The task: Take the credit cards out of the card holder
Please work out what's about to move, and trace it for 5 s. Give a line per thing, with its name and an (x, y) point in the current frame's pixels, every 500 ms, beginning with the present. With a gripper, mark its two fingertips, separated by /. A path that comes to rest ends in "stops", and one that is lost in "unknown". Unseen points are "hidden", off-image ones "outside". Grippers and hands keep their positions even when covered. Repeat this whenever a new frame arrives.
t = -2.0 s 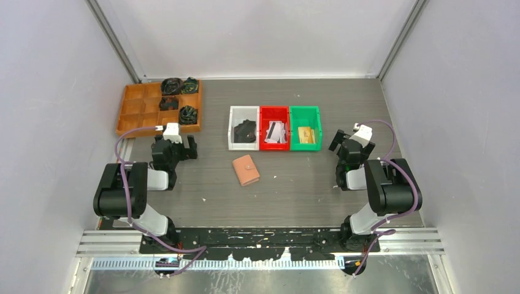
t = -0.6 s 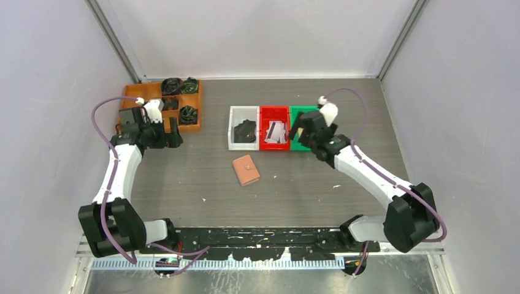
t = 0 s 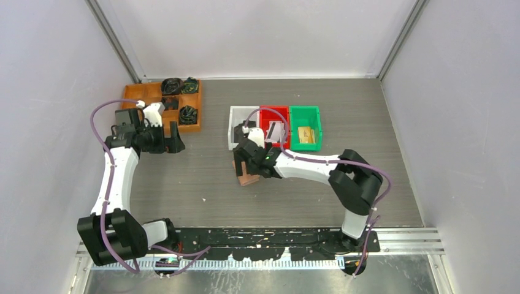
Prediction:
salmon leather card holder: (246, 170) (246, 170) (246, 170) (244, 171) hidden (219, 150) (202, 140) (199, 141) (202, 149) (205, 156) (206, 157)
robot's left gripper: (161, 146)/(184, 146) (162, 145)/(184, 145) (164, 145)/(186, 144) (167, 146)/(188, 143) (169, 149)/(190, 145) (181, 151)/(197, 142) (190, 148)/(197, 142) (192, 145)/(194, 144) (196, 151)/(198, 151) (200, 155)/(201, 156) (202, 160)/(206, 164)
robot's right gripper: (242, 168)/(265, 164) (237, 174)/(259, 169) (236, 176)/(256, 170) (235, 178)/(257, 173) (238, 175)/(253, 171) (215, 161)/(230, 157) (197, 155)/(213, 150) (189, 159)/(211, 151) (207, 140)/(222, 136) (205, 149)/(212, 146) (206, 146)/(209, 145)

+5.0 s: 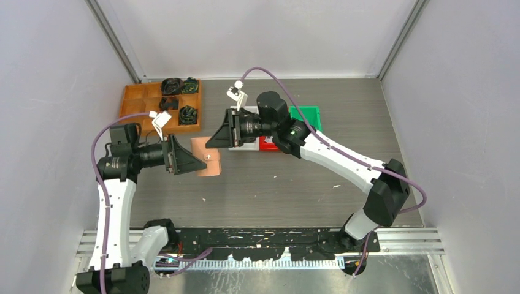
salmon leather card holder: (206, 157) (206, 148) (194, 139) (193, 142) (193, 144) (194, 145) (195, 146) (196, 147) (200, 146) (205, 148) (211, 152)
robot's left gripper: (202, 161)/(206, 165) (205, 163)/(205, 163) (192, 152)/(195, 153) (190, 155)/(194, 156) (192, 158)/(195, 159) (191, 158)/(195, 160) (190, 158)/(194, 159) (191, 159)/(195, 160) (193, 158)/(197, 159) (202, 161)/(204, 163) (204, 163)/(205, 165)
robot's right gripper: (207, 145)/(209, 144) (206, 137)/(210, 136) (208, 126)/(228, 127) (193, 148)/(208, 147) (196, 144)/(208, 143) (197, 146)/(202, 145) (200, 146)/(200, 146) (205, 148)/(205, 148) (214, 155)/(229, 153) (213, 161)/(226, 155) (222, 157)/(230, 153)

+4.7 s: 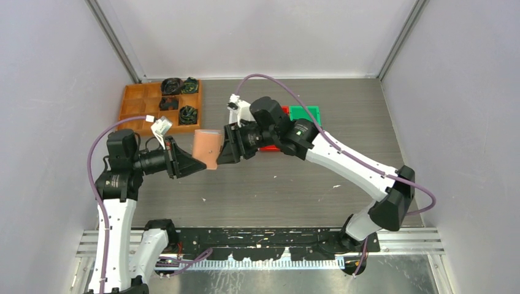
salmon leather card holder: (207, 149) (215, 155) (223, 160) (229, 164) (229, 168) (225, 176) (217, 184) (210, 191) (207, 194) (207, 199) (204, 197)
robot's left gripper: (203, 162)/(205, 164) (204, 164)/(205, 166) (201, 160)/(208, 169) (199, 161)/(209, 172) (195, 158)/(207, 175) (193, 158)/(205, 180) (196, 159)/(207, 184) (200, 164)/(208, 191) (200, 164)/(208, 192) (204, 181)/(204, 194) (204, 185)/(204, 188)
robot's right gripper: (218, 161)/(227, 157) (221, 157)/(228, 153) (225, 155)/(225, 155) (224, 159)/(225, 159) (228, 159)/(229, 159) (225, 172)/(225, 171) (218, 179)/(219, 178) (203, 186)/(204, 185) (196, 190)/(196, 189) (195, 190)/(195, 190) (196, 182)/(197, 181)

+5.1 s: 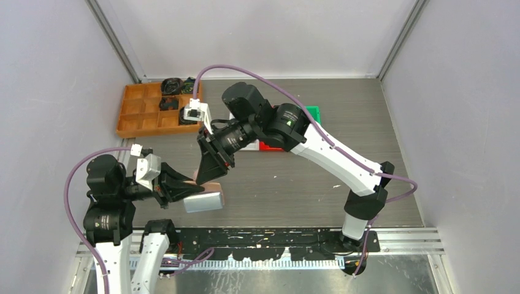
salmon leather card holder: (203, 197) (202, 184) (203, 177) (206, 166) (202, 161) (202, 155) (202, 153) (202, 147) (199, 142) (197, 139) (207, 137)
robot's left gripper: (204, 184)/(204, 186) (203, 173)/(203, 175) (202, 167)/(202, 169) (201, 160)/(203, 169) (200, 158)/(201, 159) (198, 145)/(199, 146) (197, 141)/(197, 142) (196, 137)/(196, 138) (195, 134)/(195, 135) (194, 135)/(194, 135) (190, 136)/(198, 148)
robot's right gripper: (197, 182)/(198, 177) (219, 183)/(224, 164) (207, 172)/(209, 165) (213, 160)/(213, 160) (210, 164)/(212, 157) (218, 175)/(220, 169) (222, 175)/(223, 171) (221, 166)/(222, 163) (218, 153)/(220, 151) (214, 142)/(216, 141) (218, 134)/(220, 134)

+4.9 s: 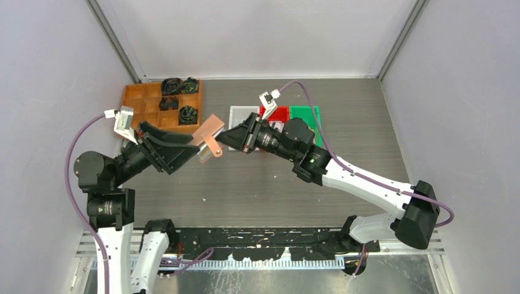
salmon leather card holder: (207, 136) (207, 142) (205, 149) (204, 149) (200, 142) (197, 136) (197, 135) (196, 138) (200, 146) (204, 153) (206, 146)
robot's left gripper: (192, 136)/(198, 145) (185, 148)/(198, 170) (186, 151)/(196, 168) (188, 155)/(193, 163) (184, 145)/(187, 148) (186, 141)/(187, 142) (183, 139)/(184, 140) (186, 142)/(187, 143) (197, 150)/(197, 151) (197, 150)/(200, 159) (198, 156)/(204, 165)
robot's right gripper: (216, 135)/(219, 135) (219, 138)/(221, 138) (213, 146)/(215, 146) (211, 147)/(213, 147) (209, 143)/(211, 143) (204, 149)/(207, 148) (206, 150)/(211, 149) (221, 148)/(233, 145) (220, 148)/(228, 135) (213, 148)/(213, 147) (214, 137)/(214, 137)

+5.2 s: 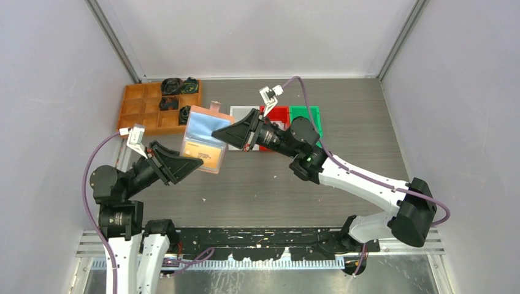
salmon leather card holder: (206, 140) (207, 146) (209, 152) (207, 149) (209, 143) (209, 146) (209, 148) (209, 158) (209, 161) (207, 158) (204, 155)
robot's left gripper: (200, 155)/(201, 158) (200, 158)/(202, 160) (200, 165)/(202, 171) (199, 159)/(204, 168) (194, 147)/(198, 150) (196, 146)/(198, 148) (195, 149)/(198, 152) (198, 158)/(200, 161) (201, 159)/(204, 168) (203, 163)/(204, 167) (198, 155)/(200, 158)
robot's right gripper: (212, 133)/(213, 133) (211, 139)/(216, 132) (216, 147)/(217, 146) (217, 145)/(217, 145) (217, 141)/(218, 140) (216, 142)/(216, 141) (211, 146)/(217, 138) (215, 160)/(217, 156) (214, 161)/(214, 160) (216, 161)/(217, 159) (238, 126)/(244, 121)

